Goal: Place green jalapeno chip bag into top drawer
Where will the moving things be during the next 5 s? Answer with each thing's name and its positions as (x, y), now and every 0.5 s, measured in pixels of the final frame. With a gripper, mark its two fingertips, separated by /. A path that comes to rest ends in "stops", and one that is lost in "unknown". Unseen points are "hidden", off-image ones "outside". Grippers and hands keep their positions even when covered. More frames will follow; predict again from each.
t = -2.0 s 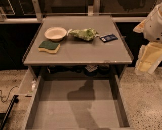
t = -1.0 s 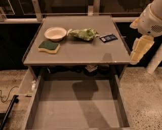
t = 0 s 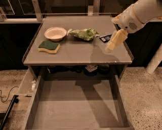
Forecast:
robot gripper with yellow fingers: (108, 51)/(112, 21) (101, 48)/(108, 19) (100, 48)/(107, 18) (98, 44)/(104, 16) (95, 42)/(101, 15) (92, 42)/(98, 18) (89, 43)/(94, 20) (86, 43)/(91, 21) (85, 41)/(89, 24) (85, 38)/(87, 28) (85, 35)/(86, 30)

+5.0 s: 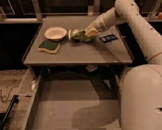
green jalapeno chip bag: (83, 35) (83, 35) (83, 35) (86, 37) (88, 39) (92, 42) (98, 47) (102, 61) (103, 74) (101, 85) (97, 89)
robot gripper with yellow fingers: (85, 35)/(86, 30) (85, 34)/(86, 30) (85, 35)/(86, 31) (88, 36)/(89, 32) (91, 38)/(92, 34) (97, 41)/(98, 36) (103, 47)/(104, 42) (107, 60)/(108, 55) (108, 74)/(109, 69) (105, 86)/(106, 80) (100, 90)/(102, 85)

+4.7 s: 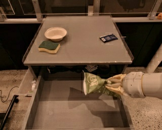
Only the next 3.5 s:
green jalapeno chip bag: (101, 85) (95, 91) (90, 95) (88, 96) (86, 94) stops
robot gripper with yellow fingers: (105, 86)/(106, 80) (98, 92)/(100, 87) (94, 95)/(95, 91) (91, 96)/(92, 92) (89, 94)/(90, 90) stops

